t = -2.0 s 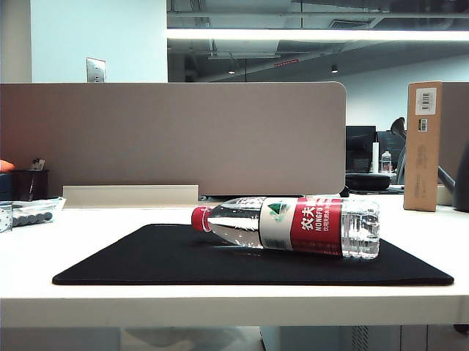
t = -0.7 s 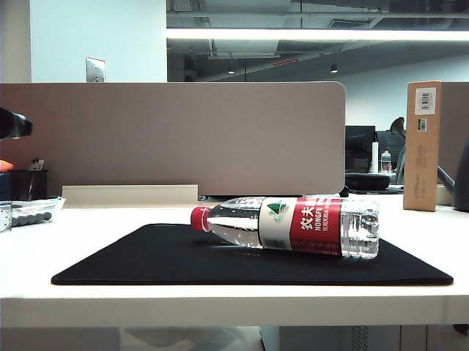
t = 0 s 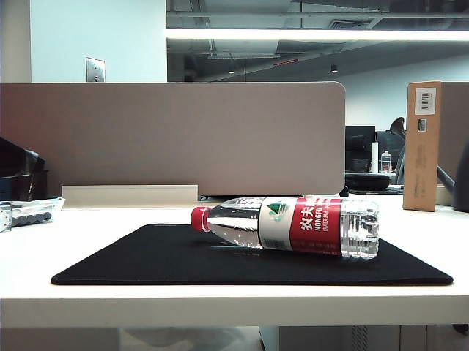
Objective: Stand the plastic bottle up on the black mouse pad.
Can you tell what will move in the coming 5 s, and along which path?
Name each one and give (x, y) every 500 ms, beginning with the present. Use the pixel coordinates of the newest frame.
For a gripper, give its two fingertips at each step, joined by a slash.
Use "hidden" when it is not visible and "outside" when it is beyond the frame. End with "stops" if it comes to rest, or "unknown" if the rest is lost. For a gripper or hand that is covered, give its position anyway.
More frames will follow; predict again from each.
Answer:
clear plastic water bottle with red cap and label: (287, 227) (287, 227) (287, 227) (287, 227) (287, 227) (287, 227) (287, 221) (271, 191) (251, 128) (272, 126) (276, 151)
left gripper: (43, 165)/(40, 161) (44, 164)/(41, 160) (44, 163)/(41, 159) (43, 158)/(40, 153) (41, 138)/(38, 133) (43, 161)/(40, 157) (44, 164)/(41, 160) stops
right gripper: outside outside (293, 137)/(300, 138) (261, 194)/(282, 190) (253, 216)/(275, 207) (261, 234)/(282, 221) (269, 235)/(281, 223) (249, 195)/(266, 189) (227, 116)/(250, 122) (255, 118)/(267, 124) (258, 144)/(266, 148)

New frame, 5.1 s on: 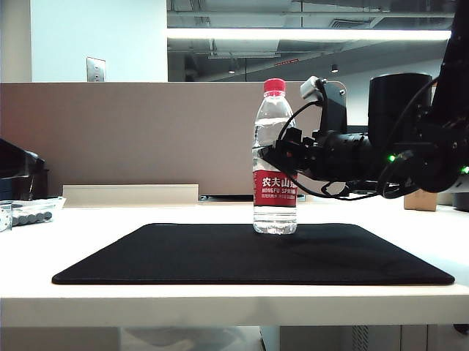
right gripper: (257, 152)/(264, 155) (253, 138)/(257, 142) (252, 94)/(249, 100) outside outside outside outside outside outside outside outside

